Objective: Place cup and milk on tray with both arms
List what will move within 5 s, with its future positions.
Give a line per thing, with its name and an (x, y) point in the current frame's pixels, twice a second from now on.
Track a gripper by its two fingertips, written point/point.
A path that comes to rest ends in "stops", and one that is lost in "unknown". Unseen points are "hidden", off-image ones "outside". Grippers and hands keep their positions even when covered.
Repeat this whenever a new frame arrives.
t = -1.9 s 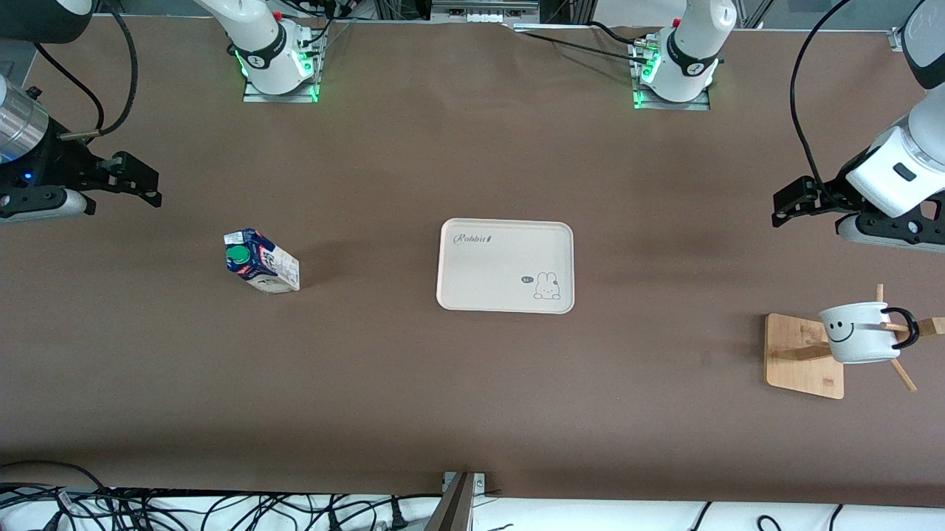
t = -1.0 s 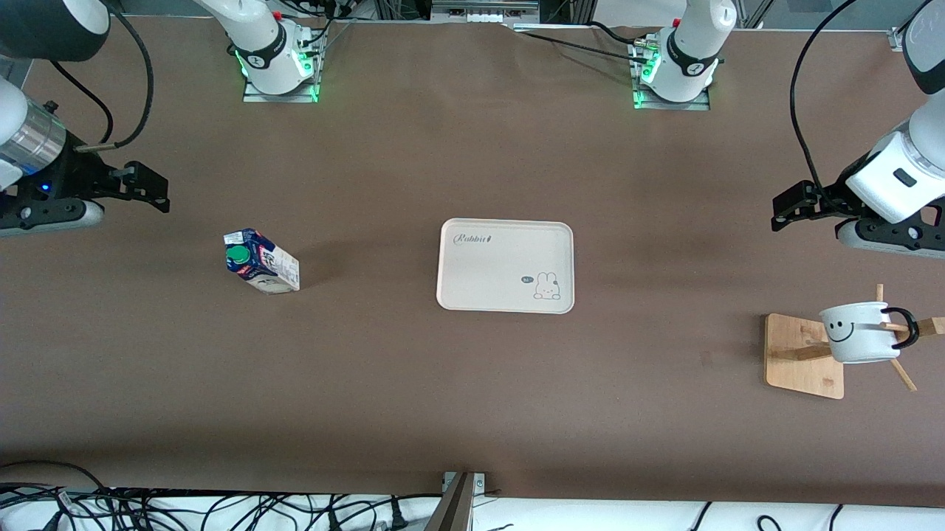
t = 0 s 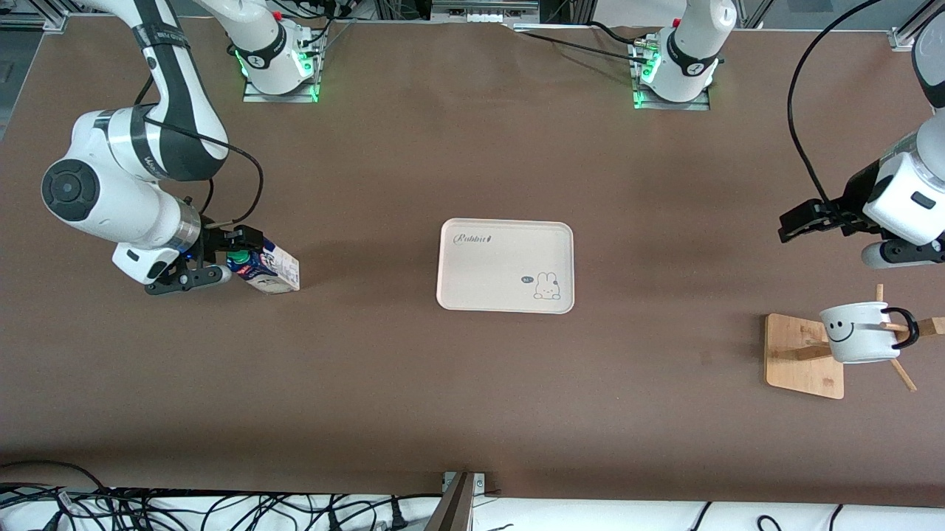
blue and white milk carton: (263, 261) (263, 261) (264, 263) (311, 271) (417, 263) (459, 254) stops
white smiley cup with black handle: (864, 332) (864, 332) (864, 332) (864, 332) (864, 332) (864, 332) (864, 332) (865, 334) (863, 332) (860, 329) (824, 303)
robot's left gripper: (782, 236)/(839, 231) (779, 257)/(826, 238) (796, 267)/(837, 243) (833, 284)/(866, 256) (842, 304)/(866, 280) (849, 316)/(861, 291) (843, 331)/(855, 307) (842, 332)/(849, 320) (839, 331)/(841, 328) (840, 331)/(842, 330) (793, 300)/(795, 299)
robot's right gripper: (214, 258)/(258, 249) (231, 260)/(273, 251) (245, 259)/(265, 255) (276, 262)/(287, 260) (415, 251)/(427, 251) (461, 241)/(474, 241) (456, 245)/(474, 245) (442, 246)/(486, 249) (371, 245)/(419, 253) (278, 232)/(330, 236) (146, 188)/(201, 185)

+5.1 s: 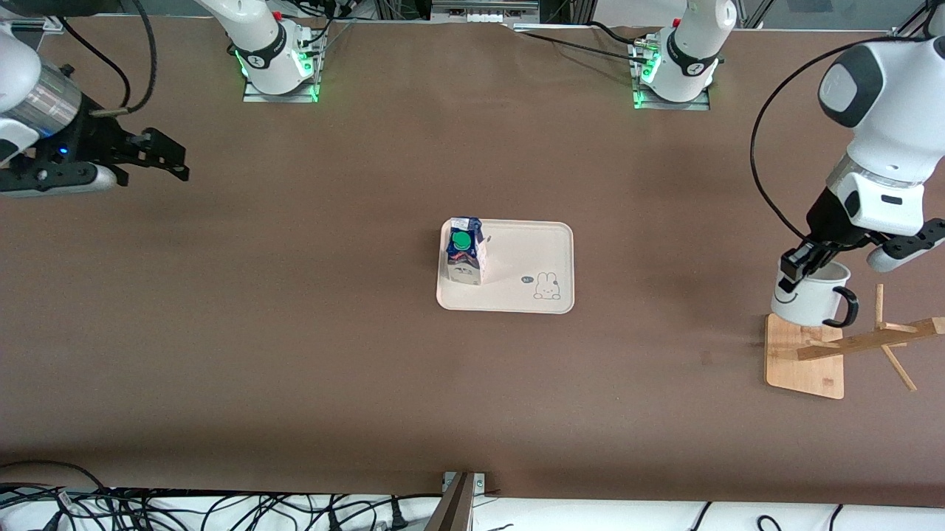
white smiley cup with black handle: (814, 295) (726, 284) (639, 273) (570, 264) hidden hidden hidden (551, 265) stops
robot's left gripper: (785, 289)/(787, 288) (723, 247)/(727, 246) (614, 265)/(617, 265) (541, 249)/(544, 250) (531, 250)/(534, 250) (518, 255)/(537, 256) (543, 278)/(588, 276) (616, 266)/(665, 275) (715, 243)/(774, 250) (798, 223)/(862, 225) (784, 209)/(846, 216)
robot's right gripper: (128, 181)/(184, 177) (113, 180)/(172, 175) (105, 180)/(166, 175) stops

